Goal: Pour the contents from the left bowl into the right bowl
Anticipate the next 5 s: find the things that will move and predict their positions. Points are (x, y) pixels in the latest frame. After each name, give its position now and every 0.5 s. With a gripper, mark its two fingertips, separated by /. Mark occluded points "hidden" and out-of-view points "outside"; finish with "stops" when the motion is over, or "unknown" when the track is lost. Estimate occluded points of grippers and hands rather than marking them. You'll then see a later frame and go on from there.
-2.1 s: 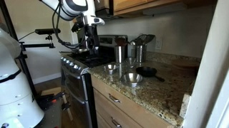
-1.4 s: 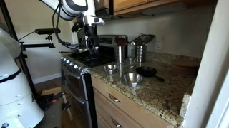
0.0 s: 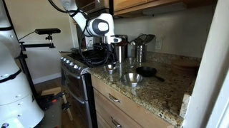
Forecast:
steel bowl: (111, 69) (111, 69) (111, 69) (111, 69) (111, 69) (112, 68) (113, 68) (115, 69) (116, 69) (118, 69) (120, 69)
gripper: (114, 66)/(109, 64) (117, 69)/(111, 66) (118, 70)/(112, 67) (118, 71)/(112, 68) (116, 72)/(113, 70) (116, 70)/(115, 70) (117, 68)/(117, 68) (119, 69)/(118, 69) (120, 69)/(120, 69) (122, 71)/(121, 71) (123, 69)/(123, 69)

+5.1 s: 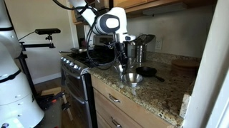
steel bowl: (121, 69) (123, 68) (126, 68) (126, 68) (124, 68) (119, 66) (115, 65) (118, 66) (127, 71) (137, 74) (139, 70)
gripper: (124, 68)/(123, 68) (127, 67)/(126, 66) (131, 67)/(130, 67) (132, 70)/(132, 69) (127, 68)/(127, 68) (121, 65)/(121, 65) (115, 63)/(115, 63) (117, 64)/(117, 64) (128, 68)/(128, 68) (139, 72)/(139, 72) (143, 67)/(143, 67)

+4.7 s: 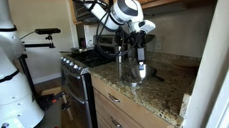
steel bowl: (141, 73) (138, 68) (134, 67) (133, 67) (131, 67) (130, 66) (132, 66) (133, 69) (133, 67) (133, 65) (134, 64)
gripper: (142, 71)/(142, 71) (141, 64)/(141, 64) (137, 62)/(137, 63) (136, 62)/(136, 62) (135, 61)/(134, 62) (132, 60)/(132, 61) (135, 60)/(135, 61) (138, 62)/(137, 63) (139, 60)/(138, 61) (136, 57)/(136, 58) (137, 57)/(137, 58)

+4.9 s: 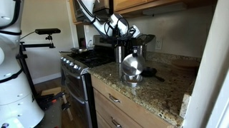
steel bowl: (133, 64) (135, 64) (136, 63) (136, 63) (134, 62) (132, 60) (128, 61) (124, 61) (120, 63) (116, 65) (114, 68)
gripper: (137, 57)/(136, 58) (139, 56)/(138, 57) (140, 54)/(139, 55) (139, 54)/(139, 55) (140, 53)/(139, 54) (138, 53)/(138, 54) (134, 56)/(134, 56) (129, 59)/(128, 60) (124, 62)/(123, 62) (120, 65)/(119, 65) (118, 67)/(117, 67)

